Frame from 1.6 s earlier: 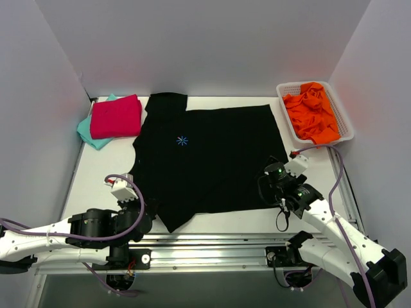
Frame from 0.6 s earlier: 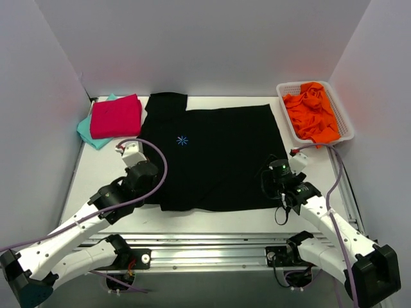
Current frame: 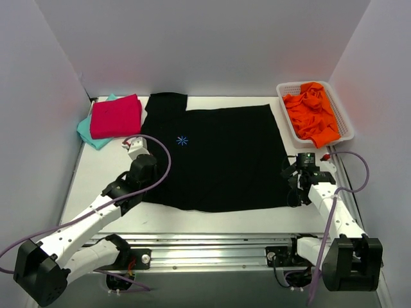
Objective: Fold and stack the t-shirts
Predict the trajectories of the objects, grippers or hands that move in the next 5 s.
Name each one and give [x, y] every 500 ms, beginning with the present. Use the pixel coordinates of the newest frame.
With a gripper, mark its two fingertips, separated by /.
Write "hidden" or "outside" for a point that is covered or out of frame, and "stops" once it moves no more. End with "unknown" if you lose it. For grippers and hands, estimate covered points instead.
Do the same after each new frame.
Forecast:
black t-shirt: [208, 158] [208, 158] [207, 157] [207, 156] [206, 154] [208, 149] [207, 146] [205, 145] [206, 144] stops
left gripper: [161, 176]/[155, 172] [157, 176]/[153, 172] [153, 175]/[150, 172] [153, 173]/[150, 170] [153, 168]/[150, 166] [149, 171]/[147, 169] [153, 157]/[151, 154] [156, 140]/[150, 133] [161, 132]/[152, 119] [160, 142]/[150, 131] [158, 164]/[155, 162]
right gripper: [281, 173]/[292, 186] [283, 181]/[290, 189] [284, 189]/[288, 193] [285, 186]/[288, 189] [285, 174]/[288, 177] [289, 167]/[292, 170] [288, 155]/[291, 158] [279, 143]/[284, 147] [271, 135]/[279, 141] [266, 136]/[274, 141] [262, 146]/[266, 149]

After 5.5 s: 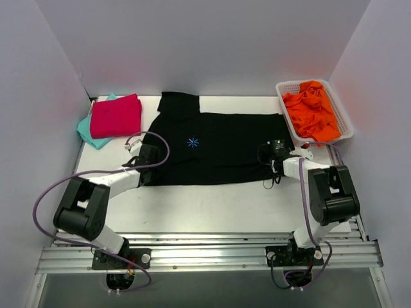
black t-shirt: [215, 146] [222, 156] stops
left gripper: [161, 168]/[157, 166] [153, 183]/[142, 168] [168, 170]/[155, 154] [184, 159]/[173, 146] [182, 162]/[172, 152] [182, 163]/[177, 159] [182, 163]/[179, 160] [184, 158]/[181, 155] [191, 147]/[187, 142] [193, 143]/[183, 127] [173, 155]/[164, 142]
right gripper: [266, 160]/[270, 163] [281, 166]/[299, 161] [281, 153]/[305, 141] [279, 145]/[301, 132] [276, 144]/[297, 132] [275, 143]/[296, 132] [274, 142]/[295, 132] [274, 142]/[295, 132] [274, 143]/[295, 132] [270, 145]/[290, 133] [241, 160]/[257, 139]

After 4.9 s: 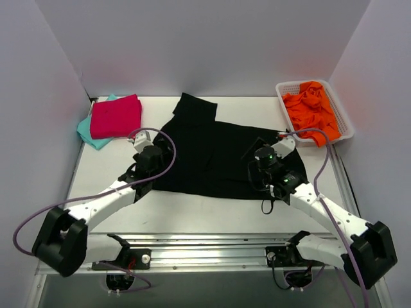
black t-shirt: [223, 157] [222, 157] [220, 158] [220, 158] [220, 158] [218, 159] [215, 160] [199, 168] [196, 170] stops
left gripper: [172, 154]/[163, 140] [175, 165]/[167, 156] [165, 178]/[161, 173] [157, 162]/[147, 147] [156, 170]/[149, 163] [154, 169]/[150, 166] [153, 167]/[150, 164] [144, 176]/[140, 171] [148, 171]/[136, 154] [153, 175]/[141, 154] [156, 176]/[143, 155]
right gripper: [242, 158]/[259, 137] [238, 167]/[251, 148] [249, 168]/[265, 148] [249, 168]/[265, 148] [249, 167]/[264, 148] [251, 166]/[265, 146] [255, 164]/[270, 143] [254, 166]/[268, 146] [258, 170]/[267, 156] [264, 174]/[270, 163] [265, 172]/[269, 164]

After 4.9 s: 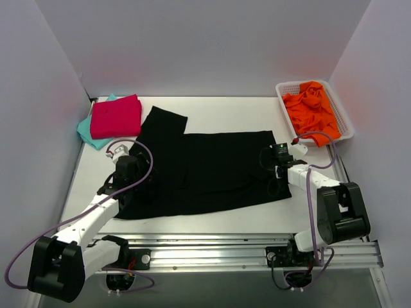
left gripper: [156, 176]/[143, 155] [156, 176]/[143, 154] [156, 176]/[143, 154] [156, 176]/[143, 154] [156, 176]/[143, 154] [156, 176]/[143, 155] [154, 170]/[140, 148] [166, 115]/[153, 95] [164, 99]/[154, 80] [160, 109]/[151, 88] [159, 107]/[150, 87]
right gripper: [265, 172]/[269, 164] [265, 172]/[269, 164] [265, 172]/[269, 164] [266, 172]/[270, 167] [271, 173]/[275, 169] [272, 176]/[275, 171] [263, 162]/[271, 149] [256, 150]/[273, 130] [259, 156]/[278, 135] [259, 159]/[276, 137] [257, 160]/[274, 138]

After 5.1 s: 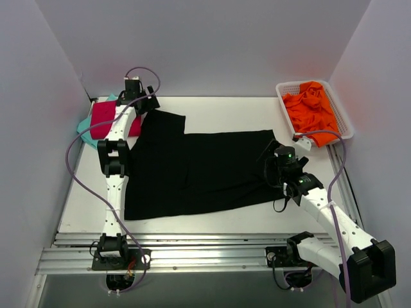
left gripper: [159, 107]/[150, 87] [159, 107]/[150, 87] [160, 109]/[154, 96] [160, 111]/[158, 109] [158, 114]/[156, 111] [159, 119]/[156, 116] [159, 123]/[157, 120] stops
right gripper: [257, 160]/[274, 139] [254, 160]/[270, 139] [257, 160]/[274, 139] [259, 160]/[276, 139] [256, 141]/[269, 125] [254, 125]/[266, 121] [255, 125]/[265, 127] [257, 126]/[264, 130] [258, 125]/[263, 128] [259, 121]/[263, 124] [259, 120]/[263, 122]

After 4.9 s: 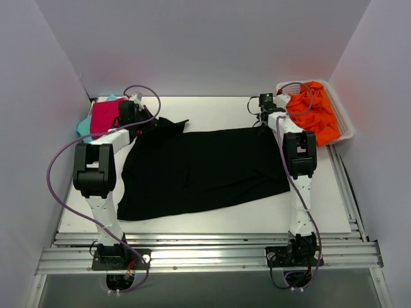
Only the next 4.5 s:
black t-shirt: [198, 169] [198, 169] [198, 169] [198, 169] [198, 169] [198, 169] [198, 169] [198, 169] [199, 177] [200, 183]
left gripper: [157, 124]/[155, 122] [155, 125]/[153, 123] [155, 125]/[153, 123] [154, 125]/[151, 123] [153, 125]/[150, 123] [153, 126]/[150, 124] [154, 126]/[152, 123] [155, 127]/[153, 125] [150, 148]/[148, 145] [144, 169]/[141, 165]
right gripper: [259, 120]/[263, 122] [258, 120]/[262, 122] [258, 121]/[262, 123] [255, 121]/[259, 123] [251, 123]/[255, 125] [254, 128]/[258, 130] [261, 127]/[264, 129] [267, 127]/[270, 129] [276, 142]/[279, 143] [286, 156]/[290, 156]

